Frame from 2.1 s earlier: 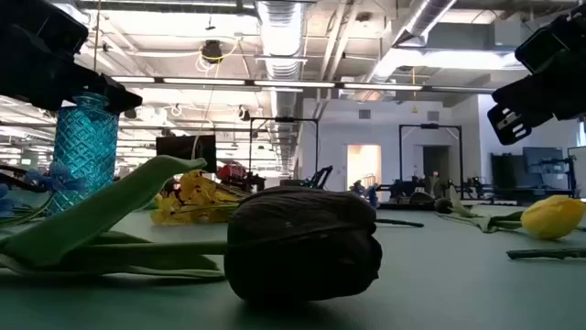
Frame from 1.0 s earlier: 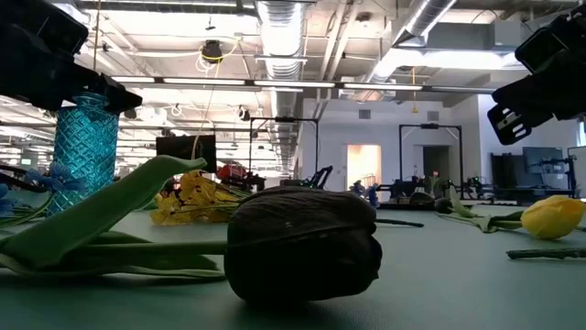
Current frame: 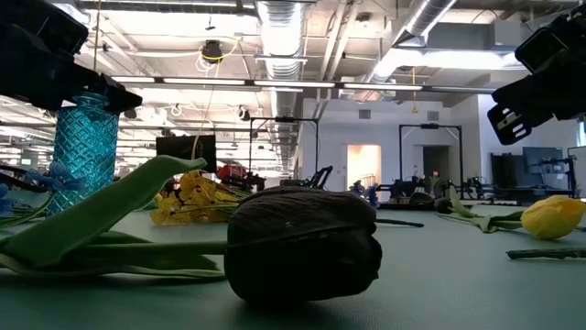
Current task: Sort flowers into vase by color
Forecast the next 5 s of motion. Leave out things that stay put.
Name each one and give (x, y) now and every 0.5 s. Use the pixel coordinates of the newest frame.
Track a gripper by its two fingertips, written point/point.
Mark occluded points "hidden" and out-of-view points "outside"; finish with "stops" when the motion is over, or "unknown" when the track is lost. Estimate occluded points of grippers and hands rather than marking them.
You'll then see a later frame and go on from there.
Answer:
robot's left gripper: (137, 106)/(94, 87) (140, 104)/(102, 79) (153, 62)/(125, 27) (164, 48)/(150, 29) (166, 31)/(157, 11) (180, 25)/(172, 6) (248, 58)/(254, 51) (287, 149)/(294, 148) (289, 193)/(296, 195) (269, 210)/(274, 211) (266, 213)/(268, 214)
robot's right gripper: (497, 101)/(494, 103) (497, 101)/(494, 103) (494, 92)/(491, 94) (456, 20)/(455, 22) outside outside/(364, 1) (357, 58)/(355, 60) (376, 76)/(375, 77) (372, 83)/(371, 83) (366, 73)/(365, 73) (362, 77)/(361, 77)

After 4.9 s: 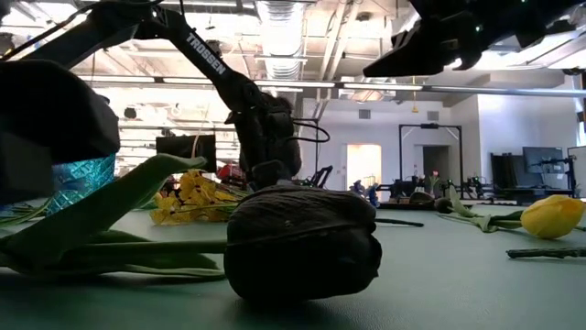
blue flower bunch: (337, 197) hidden hidden hidden hidden (136, 20) (139, 19) (146, 18) stops
robot's left gripper: (266, 213)/(269, 214) (277, 187)/(277, 187) (290, 80)/(290, 80) outside outside (139, 9)/(139, 8) (126, 24)/(126, 24) (128, 38)/(128, 38) (127, 59)/(126, 59) stops
robot's right gripper: (362, 75)/(361, 75) (362, 77)/(361, 77) (363, 75)/(363, 76) (366, 64)/(365, 64) (353, 45)/(352, 46) (316, 58)/(316, 59) (303, 59)/(303, 60) (303, 58)/(303, 59) (299, 32)/(299, 33) (207, 20)/(211, 27) (158, 10)/(172, 39)

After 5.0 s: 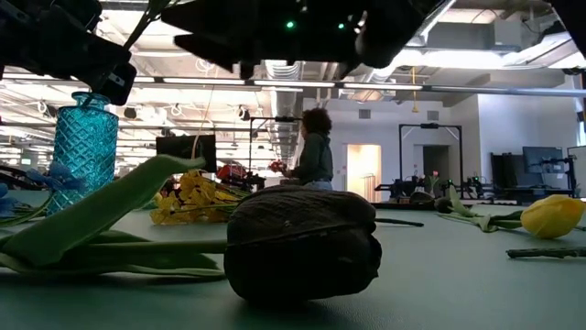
blue flower bunch: (149, 16) (149, 19) (149, 21) (147, 23) (142, 21) (145, 24) (145, 24) (141, 23) (121, 18) (122, 18) (126, 20)
robot's left gripper: (123, 56)/(123, 56) (123, 57)/(123, 57) (129, 67)/(128, 65) (142, 56)/(117, 30) (150, 71)/(122, 41) (151, 60)/(129, 35) (142, 46)/(140, 44) (140, 42)/(140, 42) (119, 20)/(119, 20) (117, 35)/(117, 35) (119, 20)/(119, 20)
robot's right gripper: (158, 10)/(172, 39) outside/(153, 18) outside/(150, 7) (148, 4)/(150, 8) (137, 1)/(139, 5) (139, 8)/(141, 13) (137, 4)/(140, 12) outside/(143, 18) outside/(165, 21) outside/(166, 31) outside/(156, 14)

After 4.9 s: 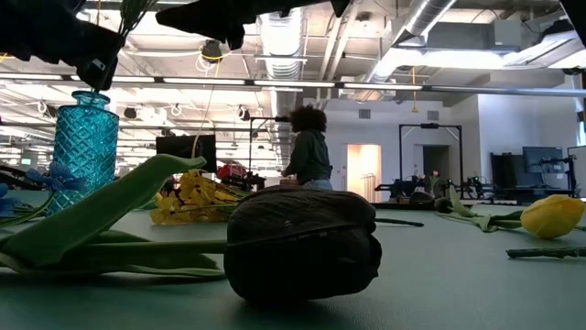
blue flower bunch: (126, 22) (124, 13) (145, 15) (166, 19) (155, 21) (128, 22) (102, 23) (97, 30) (97, 32) (98, 32) (102, 32)
robot's left gripper: (119, 39)/(119, 39) outside outside outside outside (174, 17)/outside (165, 69)/(168, 60) (164, 77)/(168, 70) (164, 80)/(167, 73) stops
robot's right gripper: outside/(156, 15) outside outside outside/(169, 17) (160, 3)/(162, 6) outside outside (84, 0)/(87, 5) (86, 7)/(89, 12) (92, 9)/(95, 13) (92, 12)/(95, 16)

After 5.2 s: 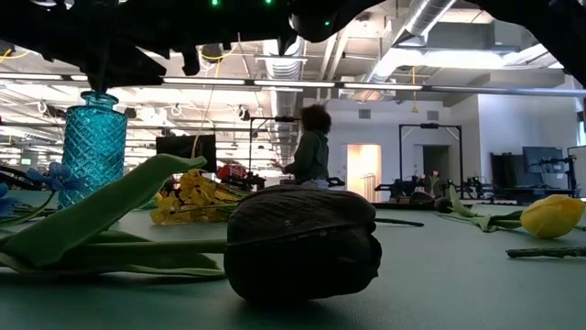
blue flower bunch: (104, 32) (107, 42) (108, 57) (122, 57) (127, 57) (133, 60) stops
robot's left gripper: (163, 83)/(166, 76) (163, 83)/(166, 76) (163, 83)/(166, 76) (160, 91)/(163, 85) (155, 98)/(160, 95) (147, 86)/(157, 86) (151, 86)/(160, 84) (155, 93)/(161, 88) (151, 106)/(157, 101) (160, 85)/(165, 80) (160, 83)/(166, 77)
robot's right gripper: (92, 17)/(95, 21) (90, 29)/(101, 42) (103, 52)/(128, 79) (215, 96)/(222, 118) (337, 106)/(330, 114) (375, 129)/(372, 134) (387, 88)/(388, 119) (189, 11)/(190, 72) (415, 127)/(416, 121) (477, 192)/(502, 185) (478, 225)/(499, 222)

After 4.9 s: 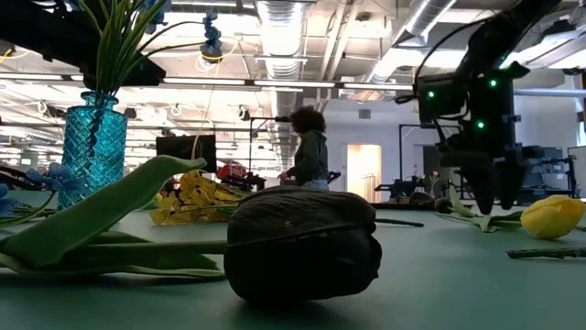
dark tulip: (463, 209) (464, 209) (417, 176) (348, 32) hidden hidden hidden (108, 16) (107, 22) (104, 16) (98, 13)
robot's left gripper: (160, 82)/(166, 77) (160, 83)/(165, 78) (160, 83)/(165, 78) (160, 84)/(165, 78) (159, 84)/(165, 79) (133, 94)/(146, 94) (136, 95)/(148, 95) stops
robot's right gripper: (481, 219)/(503, 215) (490, 232)/(494, 232) (435, 180)/(435, 180) (347, 40)/(347, 40) outside outside outside outside outside outside outside

